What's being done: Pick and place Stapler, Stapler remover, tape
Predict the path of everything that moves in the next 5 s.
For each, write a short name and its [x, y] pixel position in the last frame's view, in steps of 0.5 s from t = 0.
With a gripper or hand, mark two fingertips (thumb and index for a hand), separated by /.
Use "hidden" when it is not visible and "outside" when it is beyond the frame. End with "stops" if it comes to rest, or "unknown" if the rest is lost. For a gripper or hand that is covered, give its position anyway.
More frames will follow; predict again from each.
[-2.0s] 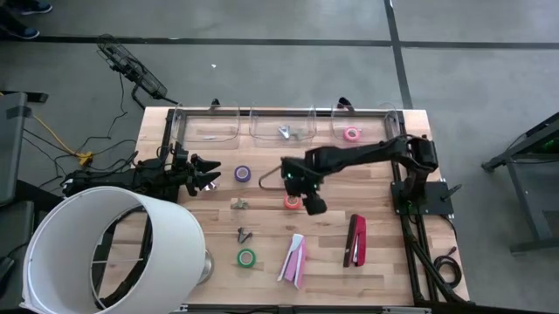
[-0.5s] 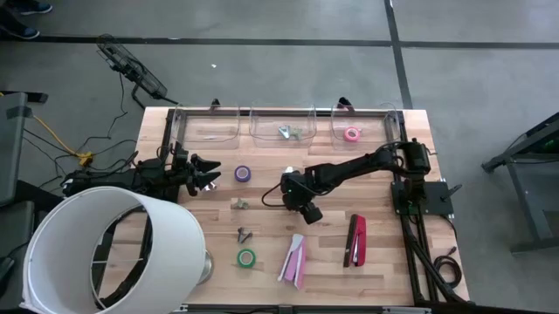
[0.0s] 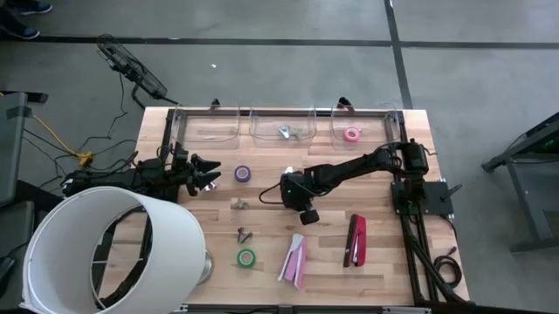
hand on the right: outside outside outside outside [383, 301]/[398, 287] [386, 299]/[401, 286] [390, 297]/[405, 285] [391, 297]/[405, 286] [393, 300]/[407, 288] [395, 304]/[409, 291] outside
robot's right gripper: [295, 207]/[294, 204] [302, 201]/[302, 199] [315, 179]/[315, 178] [329, 147]/[330, 145] [347, 127]/[348, 126] [363, 129]/[365, 128] [363, 132]/[366, 131] [362, 132]/[367, 131] [359, 131]/[368, 130] [350, 125]/[359, 123] [332, 132]/[338, 126]

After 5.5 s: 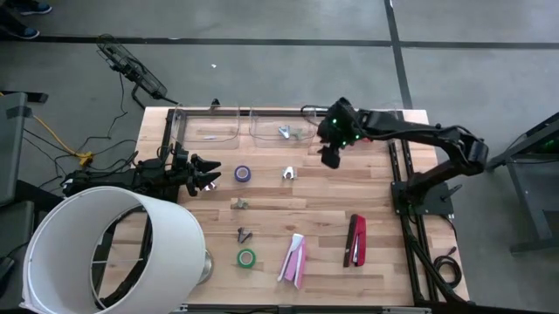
robot's right gripper: [317, 154]/[319, 145] [301, 173]/[300, 163] [299, 171]/[304, 164] [290, 168]/[300, 163] [281, 167]/[295, 163] [282, 168]/[296, 166] [282, 174]/[297, 172] [282, 178]/[295, 175] [286, 182]/[292, 179] [287, 180]/[292, 177] [284, 171]/[289, 168]

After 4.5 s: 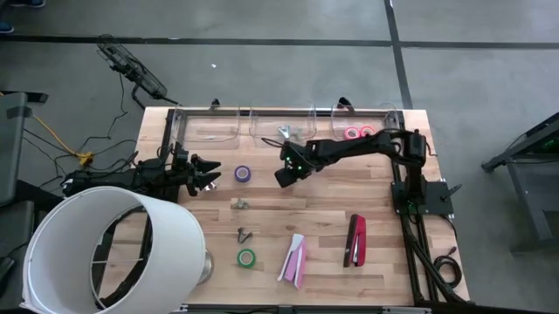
hand on the right: outside outside outside [296, 312]/[308, 306] [273, 305]/[282, 288] [273, 304]/[282, 287] [276, 305]/[285, 292] [285, 312]/[295, 309] outside outside outside
robot's right gripper: [287, 180]/[292, 177] [284, 171]/[289, 168] [280, 144]/[284, 141] [273, 129]/[275, 124] [267, 131]/[271, 128] [269, 132]/[275, 128] [270, 127]/[277, 122] [298, 130]/[306, 122] [317, 161]/[327, 154] [340, 184]/[350, 180] [348, 199]/[362, 196]

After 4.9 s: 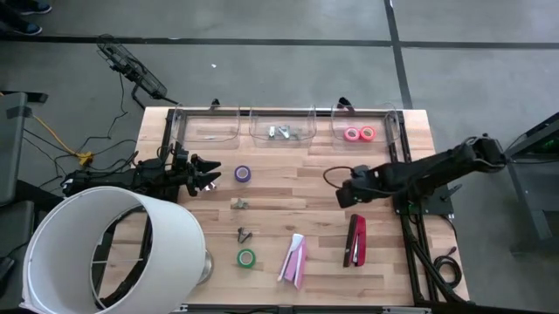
red and black stapler: [355, 241] [355, 241] [355, 241] [355, 242] [355, 244] [355, 246] [331, 216] [324, 185] [317, 159] [307, 143] [299, 141]
robot's left gripper: [220, 165]/[220, 173] [220, 165]/[220, 173] [220, 165]/[220, 173] [220, 165]/[220, 173] [220, 165]/[220, 173] [220, 165]/[220, 173] [220, 165]/[220, 173] [220, 165]/[220, 173] [220, 165]/[220, 173] [219, 160]/[220, 168] [216, 154]/[217, 161]
robot's right gripper: [349, 198]/[361, 195] [351, 213]/[369, 212] [347, 226]/[365, 228] [343, 239]/[361, 240] [348, 239]/[361, 240] [346, 238]/[357, 237] [324, 209]/[332, 206] [316, 180]/[322, 174] [309, 155]/[313, 148] [300, 137]/[304, 129] [291, 141]/[294, 132]

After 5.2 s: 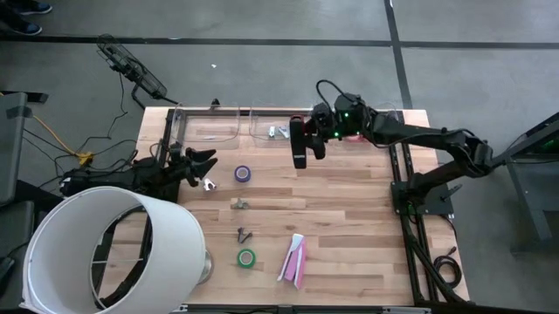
red and black stapler: [298, 142] [305, 142] [306, 140] [304, 133] [300, 130] [290, 130] [284, 131] [278, 132] [278, 132] [278, 132] [274, 127]
robot's left gripper: [216, 151]/[217, 158] [233, 143]/[238, 151] [277, 132]/[284, 141] [286, 136]/[290, 147] [286, 133]/[290, 145] [286, 134]/[290, 145] [286, 133]/[290, 145] [285, 134]/[289, 143] [285, 136]/[289, 143] [285, 136]/[289, 143] [281, 129]/[286, 134]
robot's right gripper: [291, 140]/[292, 132] [300, 141]/[296, 133] [303, 137]/[298, 129] [301, 132]/[294, 125] [297, 127]/[290, 119] [284, 128]/[278, 120] [275, 129]/[272, 120] [273, 128]/[270, 119] [273, 129]/[271, 121] [273, 129]/[271, 121] [276, 123]/[274, 112]

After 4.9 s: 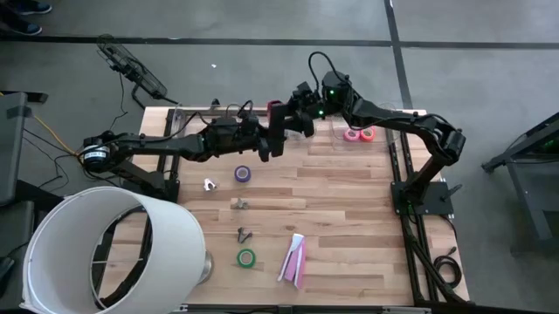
red and black stapler: [276, 128] [260, 116] [241, 114] [222, 112] [207, 111] [210, 117] [212, 121] stops
robot's left gripper: [282, 131]/[286, 136] [263, 119]/[271, 120] [238, 111]/[246, 107] [225, 113]/[229, 104] [215, 113]/[216, 103] [220, 119]/[220, 109] [221, 121]/[220, 111] [218, 126]/[218, 110] [219, 124]/[218, 110] [222, 124]/[221, 108] [223, 124]/[224, 108]
robot's right gripper: [275, 125]/[273, 114] [285, 114]/[283, 106] [290, 111]/[288, 104] stops

